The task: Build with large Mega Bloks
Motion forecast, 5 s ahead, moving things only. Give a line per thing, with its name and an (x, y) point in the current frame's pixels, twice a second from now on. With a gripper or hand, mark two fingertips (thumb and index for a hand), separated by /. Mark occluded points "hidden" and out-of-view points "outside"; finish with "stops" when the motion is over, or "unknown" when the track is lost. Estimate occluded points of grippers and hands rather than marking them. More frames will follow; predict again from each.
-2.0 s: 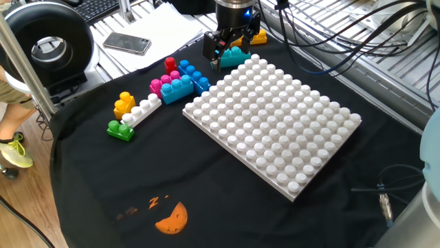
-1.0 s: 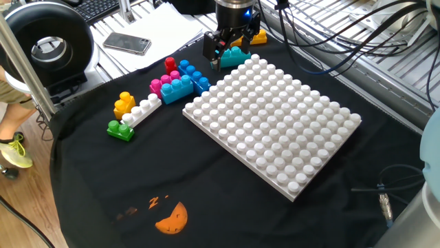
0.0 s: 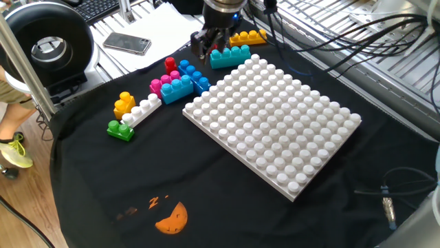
human hand: outside outside outside outside (14, 90)/(5, 101) (22, 94)/(11, 105) (23, 96)/(13, 106) outside outside (21, 130)/(11, 141) (21, 131)/(11, 141)
gripper: (203, 62)/(217, 54) (211, 66)/(220, 53) (219, 60)/(224, 47) (218, 56)/(223, 36) (221, 48)/(221, 30) (224, 49)/(222, 32) (224, 53)/(222, 36) (226, 56)/(223, 39) (219, 63)/(216, 46) (216, 66)/(213, 52) (218, 68)/(216, 56)

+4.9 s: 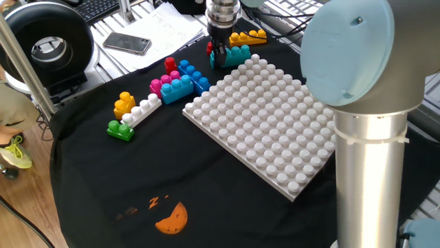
teal four-stud block: (230, 58) (232, 58) (235, 56) (238, 53) (243, 48) (245, 45) (248, 48) (250, 54) (252, 61) (255, 64) (258, 67)
gripper: (216, 68)/(214, 55) (220, 66)/(219, 57) (220, 63)/(220, 58) (224, 58)/(224, 53) (229, 51)/(229, 46) (231, 48)/(231, 43) (233, 47)/(234, 42) (235, 49)/(238, 46) (239, 53)/(242, 51) (247, 55)/(249, 54) (248, 58)/(250, 57)

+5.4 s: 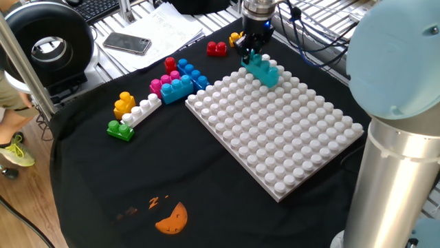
gripper: (248, 61)/(250, 61) (251, 63)/(252, 62) (250, 64)/(251, 64) (248, 66)/(249, 66) (245, 68)/(248, 66) (238, 69)/(250, 60) (239, 65)/(248, 57) (232, 56)/(240, 45) (224, 56)/(228, 44) (218, 54)/(222, 39) (213, 55)/(216, 42)

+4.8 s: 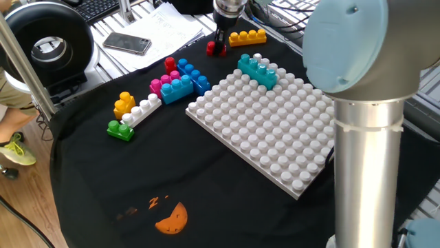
red two-stud block: (217, 49) (217, 49) (217, 52) (219, 52) (221, 48) (223, 47) (225, 46) (228, 50) (231, 57) (234, 64) (234, 68)
gripper: (214, 55)/(217, 41) (211, 57)/(213, 47) (212, 57)/(213, 52) (215, 53)/(215, 51) (217, 50)/(218, 48) (220, 46)/(220, 45) (222, 44)/(223, 43) (222, 51)/(223, 50) (226, 57)/(227, 56) (231, 63)/(232, 62) (230, 68)/(231, 68)

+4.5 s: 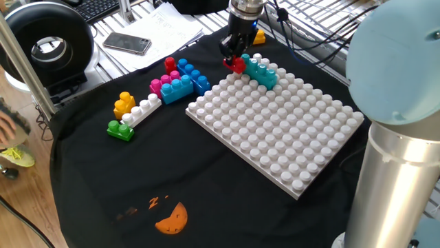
red two-stud block: (234, 64) (234, 68) (234, 71) (234, 74) (234, 76) (235, 77) (234, 77) (232, 74) (232, 72) (231, 71) (230, 69)
human hand: (15, 128)/(13, 138) outside outside outside outside outside outside outside outside outside (13, 212)/(7, 219)
gripper: (231, 63)/(232, 62) (230, 68)/(231, 68) (231, 71)/(232, 70) (231, 73)/(232, 72) (231, 74)/(231, 74) (231, 75)/(231, 75) (228, 77)/(229, 76) (227, 73)/(231, 71) (227, 72)/(231, 69) (227, 71)/(228, 70) (226, 68)/(226, 68)

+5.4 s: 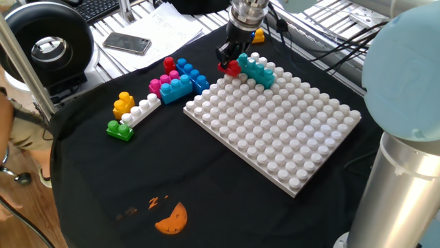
red two-stud block: (230, 68) (232, 65) (232, 63) (229, 64) (231, 68) (233, 72) (234, 74) (233, 75) (233, 77) stops
human hand: (22, 206)/(13, 215) (27, 205)/(21, 211) (29, 205)/(23, 211) stops
gripper: (226, 66)/(227, 66) (229, 64)/(230, 64) (229, 60)/(230, 60) (225, 60)/(226, 60) (228, 66)/(228, 66) (230, 69)/(230, 69) (231, 71)/(232, 71) (230, 72)/(231, 72) (230, 74)/(230, 74) stops

